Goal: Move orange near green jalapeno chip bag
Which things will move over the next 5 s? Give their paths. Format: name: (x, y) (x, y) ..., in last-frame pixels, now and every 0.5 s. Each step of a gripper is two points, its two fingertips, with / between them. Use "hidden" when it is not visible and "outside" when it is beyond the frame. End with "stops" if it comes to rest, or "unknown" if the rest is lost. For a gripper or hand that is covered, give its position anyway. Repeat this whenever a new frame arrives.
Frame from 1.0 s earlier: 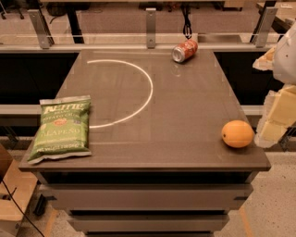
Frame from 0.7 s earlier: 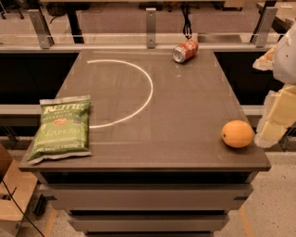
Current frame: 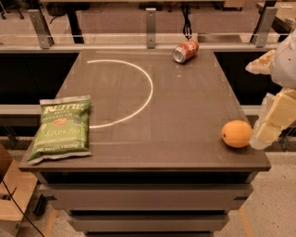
orange: (238, 134) (238, 134) (238, 134) (238, 134) (238, 134) (237, 134) (238, 131) (234, 120) (225, 105) (205, 108) (173, 112)
robot gripper: (247, 69)/(254, 144) (232, 80)/(240, 151) (226, 89)/(232, 154) (227, 95)/(229, 156) (228, 102)/(228, 159) (226, 117)/(225, 152) (226, 120)/(225, 147) (222, 110)/(220, 134) (213, 96)/(212, 120) (192, 99)/(192, 123) (160, 104)/(162, 127)

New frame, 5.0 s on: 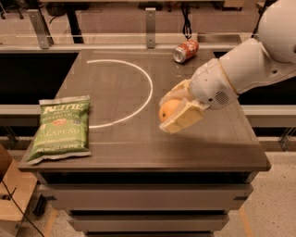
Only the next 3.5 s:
orange: (173, 112) (155, 115) (142, 117) (131, 120) (122, 122) (117, 122) (115, 121) (113, 120)
robot gripper: (160, 104)/(162, 127) (142, 105)/(144, 129) (130, 108)/(130, 131) (121, 110)/(118, 132) (113, 111)/(108, 131) (108, 112)/(103, 131) (110, 107)/(102, 136) (112, 102)/(101, 142)

